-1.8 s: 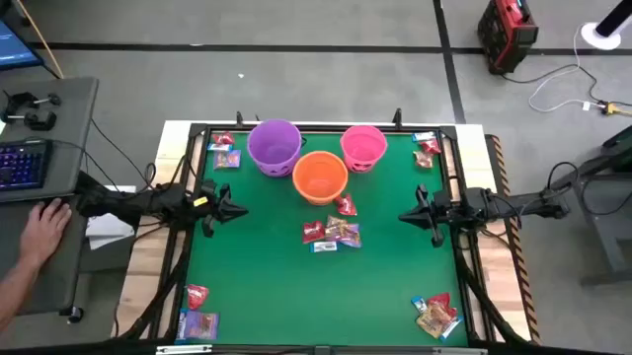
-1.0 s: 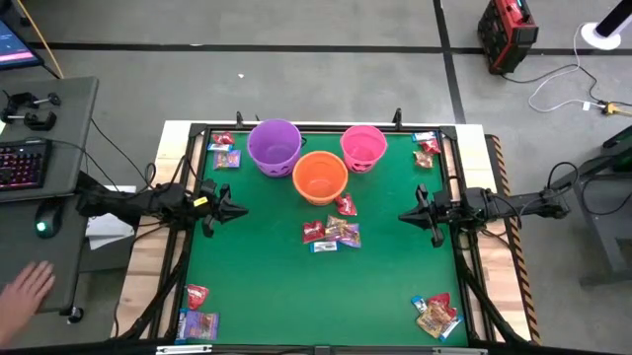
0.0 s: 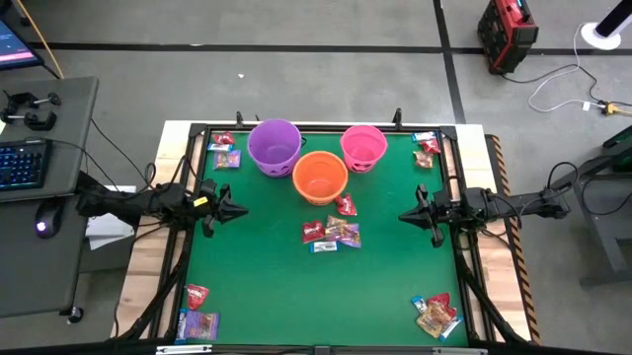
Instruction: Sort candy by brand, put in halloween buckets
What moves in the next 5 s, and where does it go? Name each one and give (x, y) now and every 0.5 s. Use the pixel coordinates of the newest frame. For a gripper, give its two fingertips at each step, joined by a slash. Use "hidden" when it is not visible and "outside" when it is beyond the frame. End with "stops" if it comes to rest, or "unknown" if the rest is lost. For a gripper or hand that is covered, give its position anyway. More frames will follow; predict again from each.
red candy packet: (313, 232) (313, 232) (313, 232) (313, 232) (313, 232) (310, 224) (294, 188) (278, 151) (280, 158) hidden (274, 162)
robot's left gripper: (248, 212)/(248, 213) (248, 210)/(248, 210) (246, 181)/(246, 181) (286, 221)/(289, 233) (312, 224)/(311, 239) (303, 233)/(303, 236) (276, 161)/(276, 161) (268, 137)/(272, 144) (226, 114)/(238, 120) (216, 138)/(226, 144) (217, 134)/(228, 139)

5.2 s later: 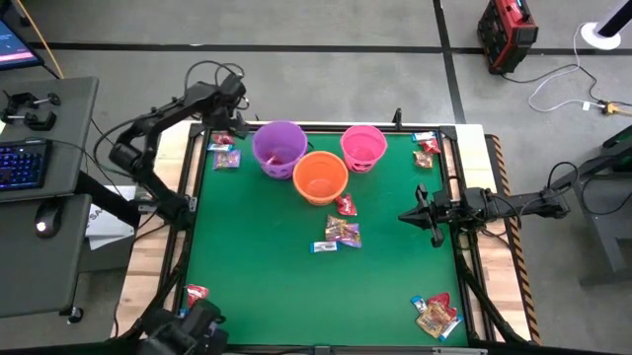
red candy packet: (223, 139) (223, 139) (223, 138) (232, 128) (261, 111) (277, 139) (279, 162) stops
robot's left gripper: (218, 127)/(229, 131) (217, 130)/(228, 135) (217, 137)/(226, 141) (226, 123)/(227, 123) (265, 124)/(265, 124) (270, 136)/(275, 140) (277, 151)/(284, 160) (290, 183)/(291, 191) stops
robot's right gripper: (399, 218)/(399, 218) (399, 218)/(399, 218) (399, 218)/(399, 218) (399, 218)/(399, 218) (399, 218)/(399, 218) (399, 218)/(399, 218) (399, 218)/(399, 218) (400, 213)/(400, 213) (421, 168)/(421, 168) (388, 177)/(388, 177) (413, 261)/(416, 255)

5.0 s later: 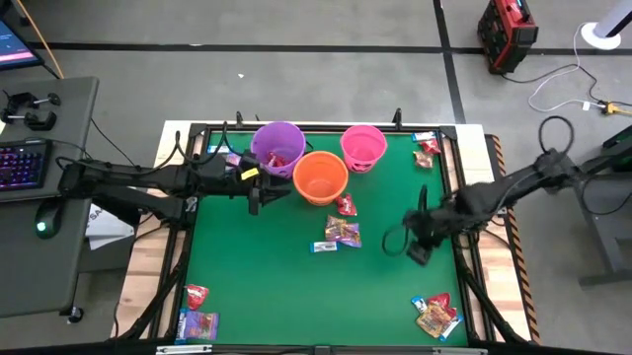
red candy packet: (441, 305) (442, 305) (442, 305) (445, 309) (441, 309) (399, 270) (372, 256) (363, 254) (363, 254) (368, 252) (374, 248)
tan candy packet: (434, 319) (434, 319) (434, 319) (433, 319) (427, 328) (424, 333) stops
robot's left gripper: (290, 182)/(291, 191) (290, 182)/(291, 191) (290, 183)/(291, 193) (290, 183)/(291, 193) (290, 182)/(291, 192) (290, 170)/(291, 179) (278, 161)/(275, 171) stops
robot's right gripper: (413, 261)/(416, 255) (440, 293)/(450, 285) (438, 301)/(447, 293) (448, 302)/(449, 301) (444, 303)/(444, 303) (407, 262)/(407, 262) (367, 227)/(367, 227) (363, 244)/(365, 240) (364, 259)/(369, 242) (375, 252)/(377, 246) (382, 223)/(383, 223)

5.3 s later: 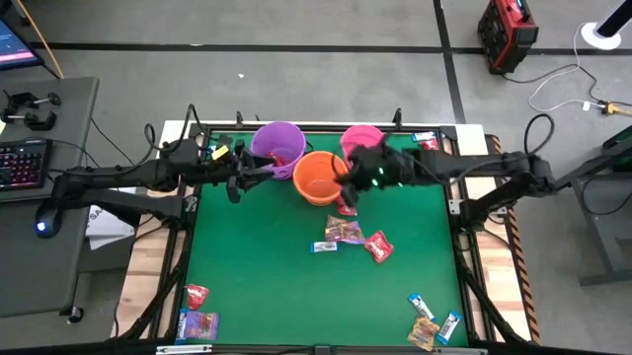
red candy packet: (378, 247) (378, 247) (378, 247) (378, 247) (378, 246) (376, 245) (381, 200) (370, 167) (308, 145) (283, 151) (283, 162)
robot's left gripper: (275, 161)/(274, 172) (273, 149)/(274, 160) (272, 143)/(276, 150) (274, 150)/(277, 160) (276, 168)/(276, 178) (274, 162)/(277, 172) (249, 98)/(257, 106) (244, 97)/(254, 101) (256, 100)/(259, 106) (232, 102)/(227, 114) (233, 111)/(227, 121)
robot's right gripper: (333, 179)/(333, 179) (321, 165)/(321, 165) (344, 184)/(346, 178) (379, 240)/(382, 225) (378, 251)/(386, 239) (380, 249)/(382, 244) (386, 203)/(387, 202) (374, 175)/(374, 174) (306, 148)/(306, 147) (273, 145)/(277, 142) (310, 139)/(320, 127)

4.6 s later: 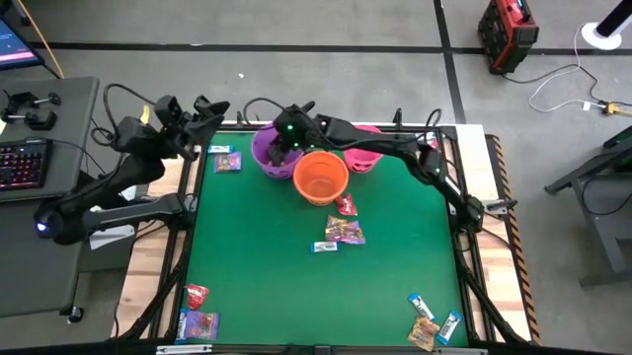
red candy packet: (430, 146) hidden (430, 146) (430, 146) hidden hidden hidden hidden (276, 132) (280, 154) (280, 154)
robot's left gripper: (229, 104)/(224, 115) (238, 113)/(233, 123) (258, 122)/(254, 129) (259, 116)/(257, 123) (259, 115)/(256, 122) (258, 120)/(255, 129) (263, 129)/(261, 139) (263, 133)/(261, 143) (263, 135)/(259, 143) (269, 169)/(262, 177) (272, 189)/(272, 198)
robot's right gripper: (271, 143)/(277, 137) (325, 141)/(336, 129) (407, 136)/(422, 137) (417, 143)/(431, 144) (422, 149)/(433, 148) (424, 138)/(424, 138) (354, 112)/(354, 112) (297, 140)/(297, 140) (280, 140)/(282, 139) (291, 142)/(299, 132) (354, 183)/(360, 167)

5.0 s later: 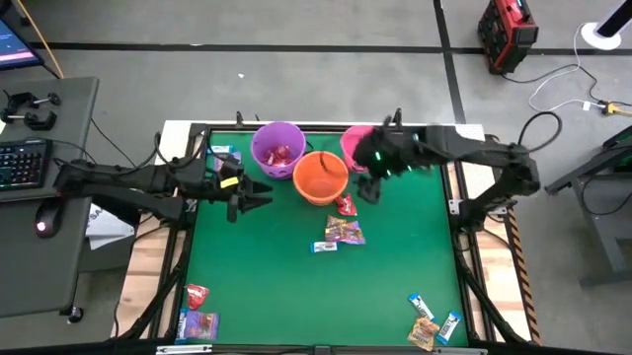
red candy packet: (346, 205) (345, 205) (345, 205) (358, 200) (349, 184) (305, 153) (279, 140) (279, 154) stops
robot's left gripper: (272, 189)/(272, 198) (272, 185)/(273, 195) (272, 182)/(273, 191) (271, 179)/(273, 189) (267, 155)/(271, 168) (264, 147)/(268, 161) (262, 146)/(267, 160) (263, 157)/(267, 171) (272, 206)/(276, 217) (217, 261)/(223, 272) (193, 274)/(198, 285)
robot's right gripper: (354, 183)/(360, 167) (356, 214)/(364, 203) (342, 210)/(348, 197) (355, 213)/(355, 212) (354, 165)/(354, 165) (298, 152)/(298, 151) (276, 135)/(282, 128) (296, 153)/(302, 137) (353, 188)/(361, 176) (364, 209)/(372, 199) (364, 210)/(371, 199)

